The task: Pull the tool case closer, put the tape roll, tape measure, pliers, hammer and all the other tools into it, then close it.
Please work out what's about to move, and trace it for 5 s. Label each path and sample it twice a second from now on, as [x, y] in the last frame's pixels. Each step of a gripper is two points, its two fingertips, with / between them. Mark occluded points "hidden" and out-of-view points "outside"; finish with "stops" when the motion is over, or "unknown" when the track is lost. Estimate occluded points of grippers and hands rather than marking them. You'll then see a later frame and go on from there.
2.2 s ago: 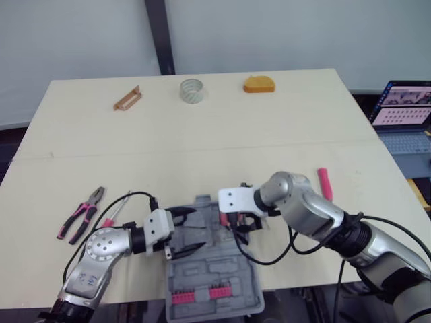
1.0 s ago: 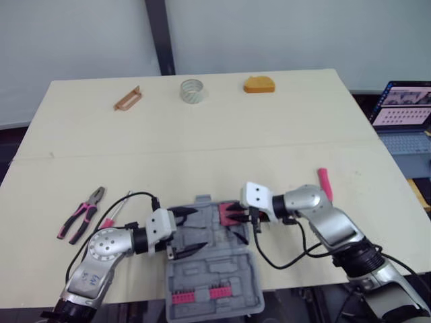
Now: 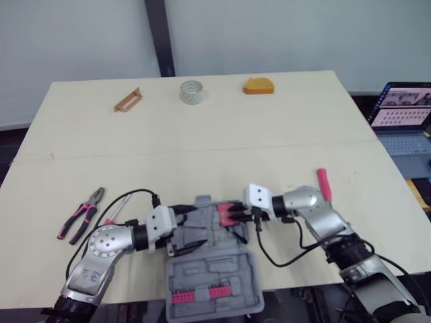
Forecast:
left gripper: [199, 207]/[208, 240] [197, 209]/[207, 241] [192, 205]/[203, 236] [125, 216]/[143, 239] [45, 240]/[71, 256] [20, 242]/[50, 253] [33, 234]/[61, 249] [70, 217]/[96, 232] [75, 200]/[100, 215] [69, 198]/[91, 211] [77, 203]/[95, 213]
right gripper: [227, 209]/[228, 217] [226, 210]/[227, 217] [237, 213]/[237, 221] [305, 212]/[297, 229] [365, 219]/[347, 233] [378, 222]/[358, 234] [366, 218]/[349, 232] [302, 196]/[291, 218] [237, 182]/[233, 213] [219, 181]/[217, 214] [217, 179]/[215, 213]

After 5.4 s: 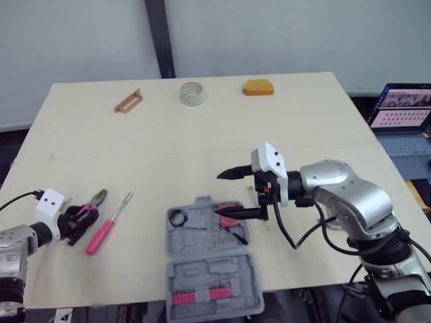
pink and black pliers: [84, 217] [88, 202] [108, 190] [177, 187] [189, 194] [192, 195] [194, 199] [196, 208] [195, 224] [196, 236] [197, 236]
left gripper: [84, 207]/[98, 214] [88, 194]/[102, 202] [110, 182]/[121, 192] [183, 178]/[187, 193] [197, 185]/[199, 201] [198, 186]/[200, 202] [194, 185]/[197, 210] [174, 196]/[177, 229] [138, 220]/[142, 258] [138, 226]/[142, 264] [139, 224]/[143, 261]
right gripper: [216, 178]/[214, 212] [215, 169]/[213, 204] [211, 162]/[211, 198] [204, 168]/[205, 199] [207, 183]/[208, 196] [208, 183]/[209, 198] [211, 188]/[211, 201] [213, 197]/[213, 209] [213, 212]/[214, 225] [211, 224]/[213, 236] [211, 225]/[213, 237]

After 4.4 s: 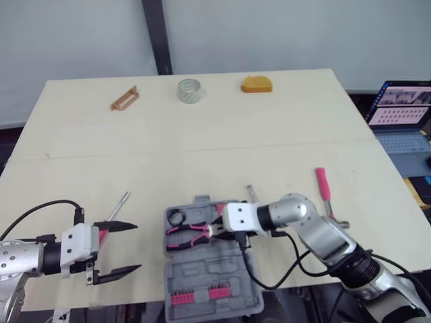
left gripper: [138, 227]/[142, 265] [139, 224]/[143, 262] [140, 221]/[144, 258] [141, 218]/[146, 255] [147, 219]/[151, 255] [152, 220]/[156, 256] stops
right gripper: [211, 224]/[213, 236] [211, 225]/[213, 237] [212, 225]/[213, 238] [212, 224]/[214, 242] [204, 220]/[207, 238] [194, 221]/[196, 224] [194, 224]/[195, 227] [193, 228]/[195, 231] stops

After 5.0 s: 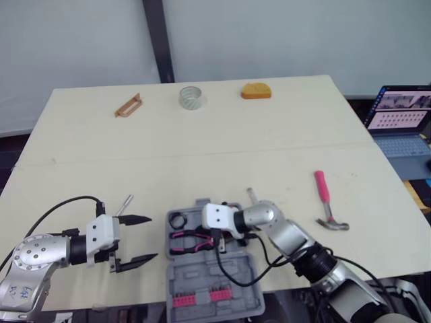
grey tool case: [213, 262] [213, 262] [213, 262] [213, 262] [213, 262] [213, 262] [213, 262] [216, 258] [218, 254] [217, 244] [215, 233]
pink tape measure: [231, 217] [231, 217] [231, 217] [231, 217] [231, 217] [231, 217] [231, 217] [233, 213] [235, 209] [235, 203] [236, 196]
pink and black pliers: [201, 240] [201, 240] [201, 240] [201, 240] [201, 240] [201, 240] [201, 240] [203, 237] [205, 232] [205, 223] [207, 214]
black tape roll: [178, 219] [178, 219] [178, 219] [178, 219] [178, 219] [178, 219] [178, 219] [181, 216] [183, 212] [185, 204] [187, 194]
left gripper: [152, 219]/[158, 254] [126, 219]/[137, 247] [92, 217]/[111, 239] [41, 231]/[67, 248] [34, 234]/[63, 249] [89, 246]/[106, 256] [157, 262]/[158, 264] [170, 256]/[171, 258] [180, 249]/[181, 251] [180, 239]/[181, 241] [181, 227]/[182, 229]
right gripper: [195, 230]/[196, 233] [255, 219]/[249, 228] [328, 205]/[315, 223] [367, 221]/[347, 233] [376, 223]/[356, 236] [326, 233]/[315, 241] [263, 246]/[263, 248] [256, 244]/[256, 246] [250, 241]/[250, 243] [249, 233]/[248, 235] [249, 225]/[248, 227]

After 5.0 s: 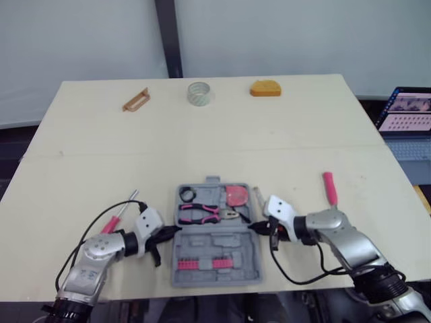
left gripper: [181, 227]/[182, 229] [183, 222]/[184, 224] [184, 220]/[185, 221] [166, 221]/[170, 224] [120, 224]/[134, 232] [75, 227]/[98, 239] [44, 232]/[72, 243] [38, 229]/[66, 240] [98, 207]/[118, 227] [167, 194]/[179, 224] [209, 193]/[218, 227]
right gripper: [249, 225]/[248, 227] [249, 220]/[249, 222] [250, 219]/[249, 220] [265, 217]/[262, 219] [303, 212]/[296, 218] [342, 207]/[329, 216] [369, 206]/[351, 217] [375, 204]/[355, 216] [331, 199]/[311, 212] [290, 196]/[270, 210] [273, 198]/[253, 209]

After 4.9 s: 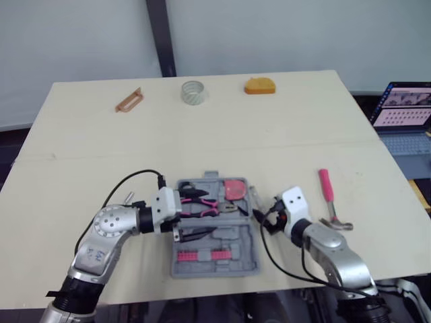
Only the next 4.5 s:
clear voltage tester screwdriver: [261, 207] [261, 207] [265, 203] [260, 200] [245, 206] [223, 218] [204, 228] [199, 229] stops
left gripper: [209, 193]/[218, 227] [210, 191]/[220, 225] [213, 190]/[222, 223] [188, 200]/[199, 233] [172, 213]/[184, 245] [160, 226]/[173, 260] [151, 237]/[165, 272] [152, 236]/[167, 270] [151, 234]/[166, 269] [151, 232]/[167, 266]
right gripper: [274, 197]/[253, 209] [267, 200]/[255, 207] [267, 201]/[263, 204] [262, 198]/[258, 203] [247, 204]/[245, 209] [226, 215]/[225, 221] [208, 224]/[208, 231] [202, 226]/[202, 232] [200, 226]/[200, 233] [199, 227]/[199, 233]

